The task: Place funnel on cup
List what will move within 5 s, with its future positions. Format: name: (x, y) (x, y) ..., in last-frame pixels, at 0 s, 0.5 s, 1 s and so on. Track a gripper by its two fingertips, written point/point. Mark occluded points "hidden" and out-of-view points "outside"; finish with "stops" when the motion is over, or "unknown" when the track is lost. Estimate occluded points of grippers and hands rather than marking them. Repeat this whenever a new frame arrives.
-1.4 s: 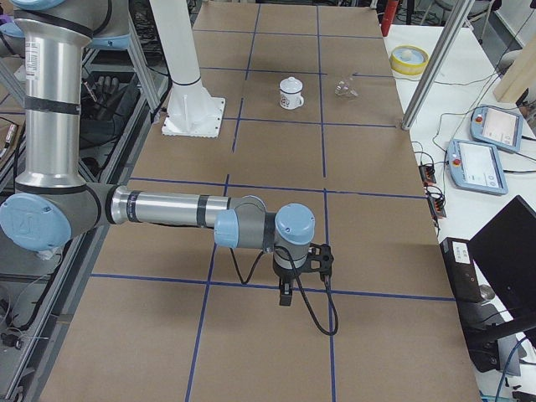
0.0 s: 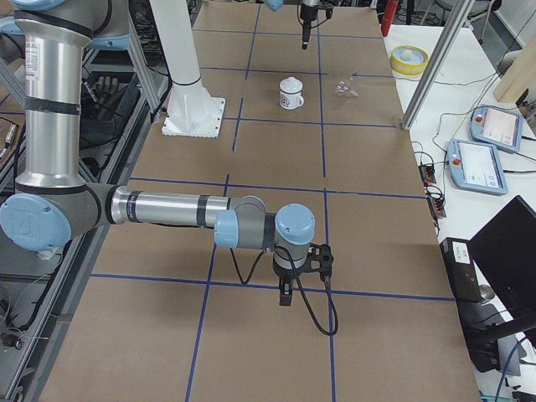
white cup lid: (291, 84) (291, 84) (291, 84) (291, 84) (291, 84) (291, 84) (291, 83) (292, 81) (293, 80) (296, 76) (300, 73)
robot's left gripper: (302, 44)/(302, 52) (291, 64)/(292, 73) (284, 77)/(285, 86) (283, 80)/(284, 87) (285, 81)/(286, 87) (288, 80)/(289, 86) (290, 80)/(290, 86) (290, 81)/(291, 86) (292, 77)/(293, 81) (295, 64)/(296, 67) (299, 57)/(299, 61)

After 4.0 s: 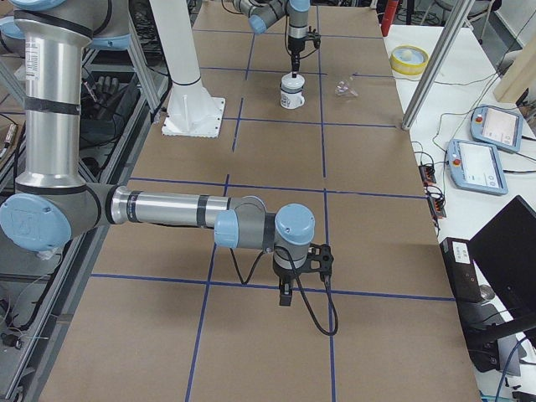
white cup lid: (293, 80) (296, 76) (300, 72) (303, 69) (303, 74) (303, 77) stops
robot's left gripper: (292, 76)/(292, 80) (296, 63)/(296, 67) (299, 57)/(299, 61) (302, 65)/(302, 69) (302, 71)/(302, 75) (302, 72)/(303, 77) (304, 62)/(307, 71) (316, 57)/(325, 63) (330, 65)/(345, 66) (333, 80)/(348, 79) (337, 86)/(351, 85)

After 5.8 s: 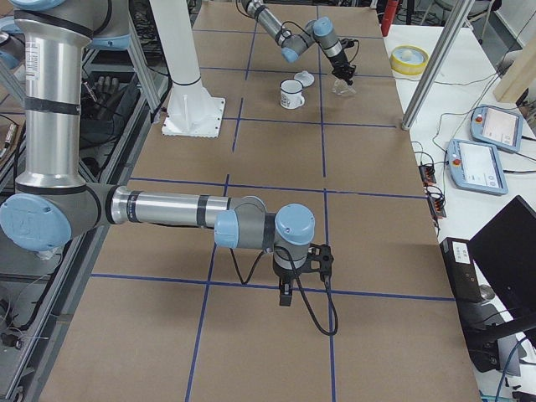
clear funnel: (343, 88) (337, 67) (323, 65) (308, 66) (293, 67) (288, 79) stops
robot's left gripper: (348, 86)/(350, 86) (342, 65)/(344, 65) (325, 48)/(326, 48) (306, 60)/(306, 61) (292, 74)/(292, 76) (287, 84)/(287, 86) (287, 86)/(287, 88) (287, 78)/(287, 90) (300, 59)/(301, 70) (323, 19)/(324, 28) outside

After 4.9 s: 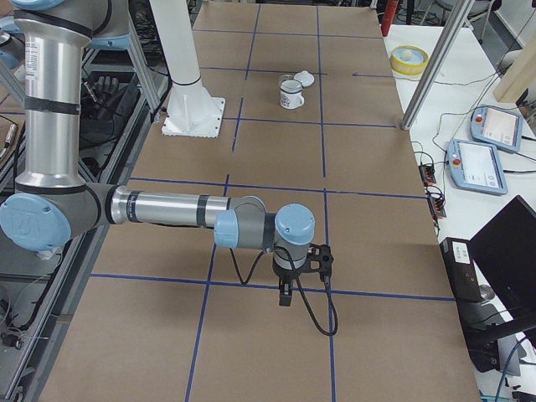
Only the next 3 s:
robot's left gripper: outside/(325, 5) outside outside stops

